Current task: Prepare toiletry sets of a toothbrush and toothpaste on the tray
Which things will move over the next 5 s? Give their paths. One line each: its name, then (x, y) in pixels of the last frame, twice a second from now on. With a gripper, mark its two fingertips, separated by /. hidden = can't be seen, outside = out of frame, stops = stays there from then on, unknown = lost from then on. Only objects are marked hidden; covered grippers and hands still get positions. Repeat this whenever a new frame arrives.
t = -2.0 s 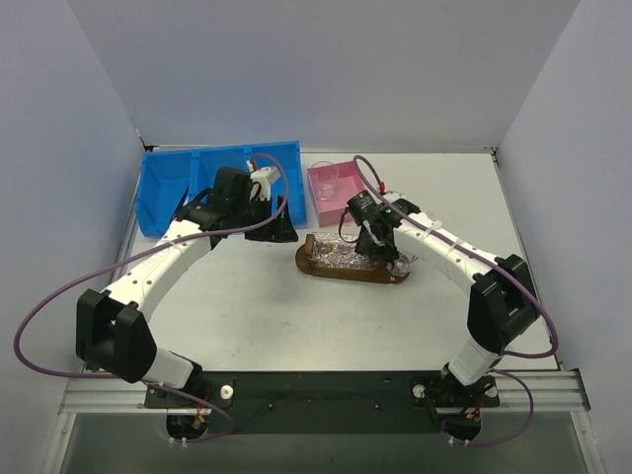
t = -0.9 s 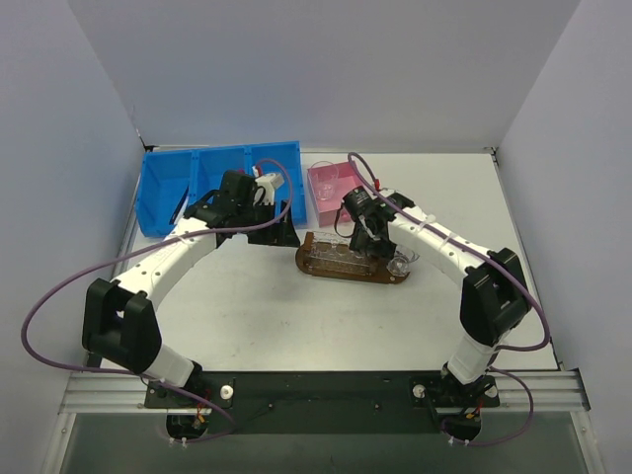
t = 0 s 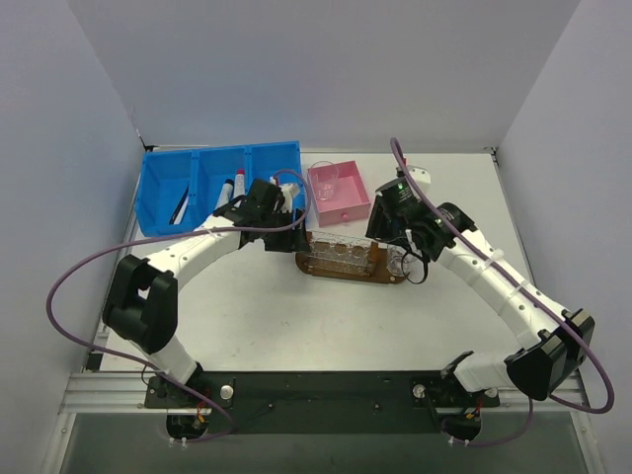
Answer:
robot's left gripper: (292, 250)/(309, 250) (301, 245)/(316, 245) (311, 250)/(324, 250) (310, 250)/(322, 250) (312, 251)/(323, 251) (313, 251)/(323, 251) (303, 250)/(324, 250) (304, 219)/(326, 219) (314, 184)/(331, 182) (307, 170)/(320, 168) (304, 177)/(317, 176)
robot's right gripper: (373, 230)/(395, 235) (388, 230)/(411, 235) (393, 233)/(416, 236) (403, 238)/(425, 244) (416, 249)/(436, 257) (418, 252)/(435, 259) (417, 251)/(435, 258) (418, 251)/(436, 258) (419, 251)/(438, 258) stops

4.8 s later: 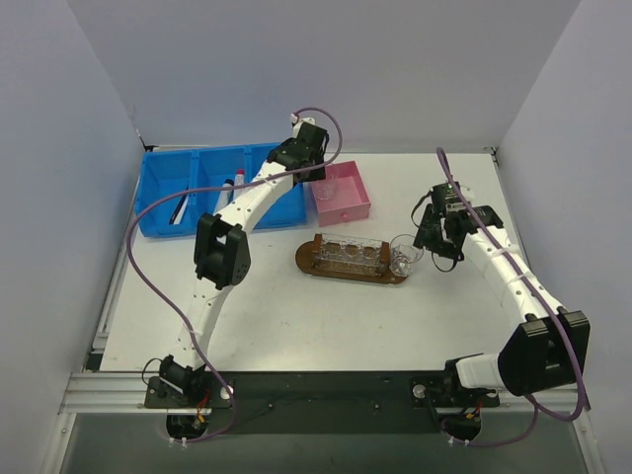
clear plastic cup: (324, 181) (324, 182) (326, 184) (329, 186) (330, 188) (328, 191) (325, 194) (301, 233) (294, 240) (298, 245) (300, 247)
robot's left gripper: (303, 177)/(316, 175) (306, 178)/(315, 177) (310, 179)/(316, 178) (312, 180)/(317, 179) (315, 181)/(315, 181) (318, 166)/(319, 166) (308, 182)/(308, 182) (281, 228)/(281, 228) (276, 231)/(276, 231) (281, 236)/(282, 236) (283, 237)/(283, 237)

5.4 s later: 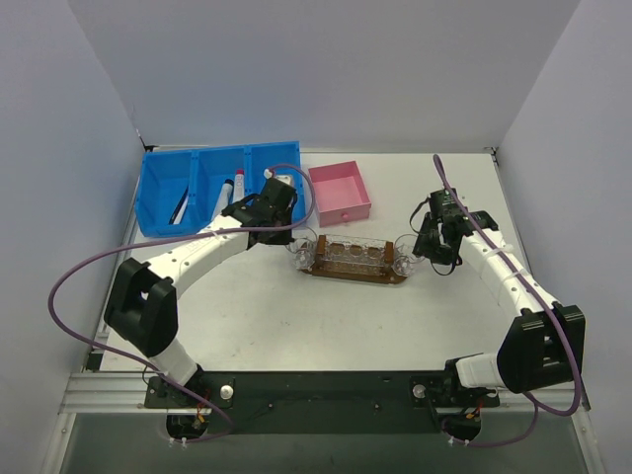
robot's left gripper: (286, 239)/(286, 239) (286, 240)/(286, 240) (286, 239)/(286, 239) (285, 238)/(286, 238) (287, 238)/(287, 238) (284, 238)/(289, 239) (282, 238)/(291, 239) (278, 230)/(297, 231) (272, 214)/(296, 216) (213, 186)/(234, 180) (214, 188)/(228, 186)

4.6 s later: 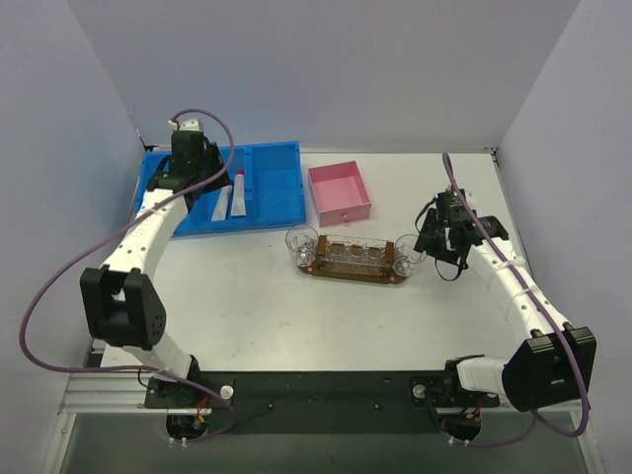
white toothpaste tube with black cap: (223, 200) (223, 200) (224, 200) (225, 200) (224, 199) (224, 198) (227, 205) (248, 213) (265, 232) (277, 236) (289, 237)
robot's left gripper: (209, 183)/(226, 178) (214, 187)/(228, 185) (218, 195)/(232, 194) (216, 201)/(230, 201) (221, 202)/(227, 202) (220, 190)/(225, 189) (221, 205)/(226, 202) (247, 209)/(250, 205) (263, 228)/(265, 224) (277, 236)/(279, 231) (279, 244)/(285, 224)
robot's right gripper: (420, 250)/(437, 256) (422, 247)/(438, 253) (422, 248)/(439, 253) (422, 248)/(438, 253) (422, 247)/(438, 252) (422, 240)/(439, 245) (393, 223)/(413, 224) (297, 261)/(313, 247) (290, 271)/(304, 256) (288, 265)/(298, 253) (297, 257)/(300, 254)

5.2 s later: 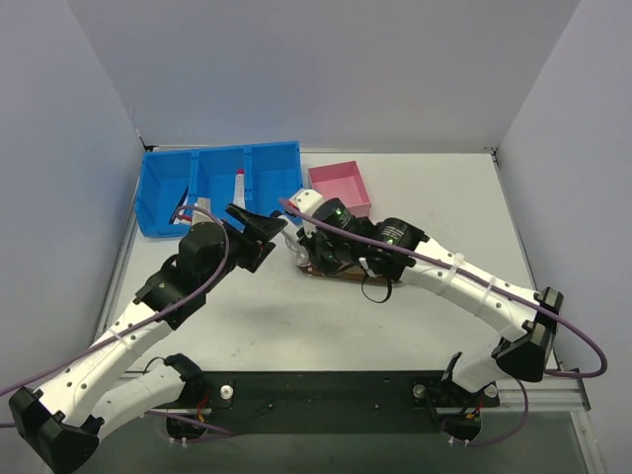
white toothpaste tube with black cap: (294, 237) (336, 256) (346, 305) (340, 312) (334, 317) (328, 310) (320, 281) (313, 269) (313, 269) (322, 263) (355, 244)
robot's left gripper: (273, 243)/(284, 221) (272, 229)/(295, 234) (336, 270)/(338, 287) (343, 307)/(335, 318) (339, 318)/(333, 324) (337, 319)/(334, 322) (321, 272)/(320, 274) (320, 269)/(319, 271) (321, 268)/(319, 270) (321, 268)/(320, 270) (281, 207)/(296, 210)
robot's right gripper: (311, 259)/(314, 256) (356, 279)/(359, 276) (371, 327)/(374, 325) (356, 334)/(358, 332) (352, 334)/(354, 333) (351, 326)/(355, 324) (347, 269)/(363, 268) (341, 253)/(356, 253) (338, 257)/(345, 257) (339, 258)/(340, 258) (378, 238)/(381, 238)

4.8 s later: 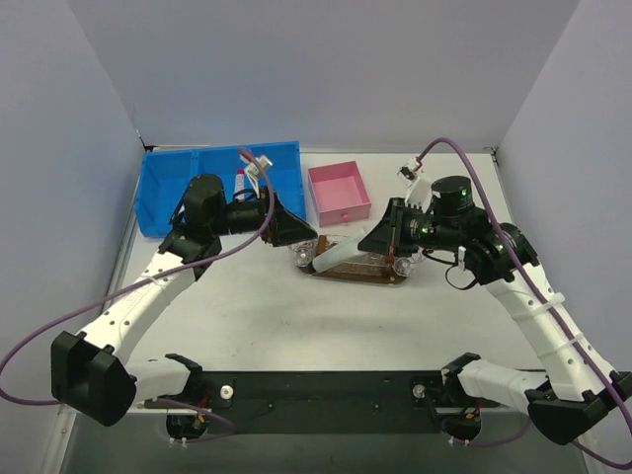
white toothpaste tube with black cap: (339, 253) (387, 226) (384, 229) (381, 232) (380, 236) (378, 241) (377, 245) (376, 248) stops
robot's left gripper: (309, 226)/(317, 233) (248, 213)/(269, 211) (237, 220)/(261, 218) (237, 223)/(261, 221) (236, 225)/(260, 222) stops
robot's right gripper: (358, 245)/(361, 245) (395, 222)/(398, 222) (391, 227)/(395, 226) (385, 226)/(389, 225) (382, 229)/(386, 229) (381, 233)/(384, 232) (379, 236)/(382, 236) (378, 242)/(381, 241) (375, 241)/(379, 239) (371, 243)/(385, 238) (368, 244)/(389, 236)

